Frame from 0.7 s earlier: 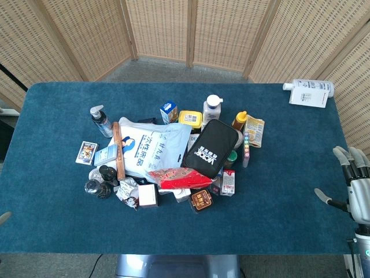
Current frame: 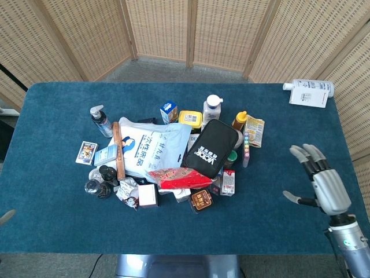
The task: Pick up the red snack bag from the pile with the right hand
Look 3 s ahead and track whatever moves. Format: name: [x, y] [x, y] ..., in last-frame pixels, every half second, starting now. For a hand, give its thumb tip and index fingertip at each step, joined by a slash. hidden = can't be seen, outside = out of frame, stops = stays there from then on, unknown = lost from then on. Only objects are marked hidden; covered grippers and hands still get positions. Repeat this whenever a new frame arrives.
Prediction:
red snack bag: [180, 178] [180, 178] [180, 178] [179, 179] [183, 179] [192, 171] [187, 162]
right robot hand: [284, 192]/[290, 149] [246, 199]/[243, 155] [217, 200]/[210, 156] [200, 197]/[193, 162] [195, 192]/[195, 175] [199, 187]/[203, 174] [195, 183]/[199, 167]

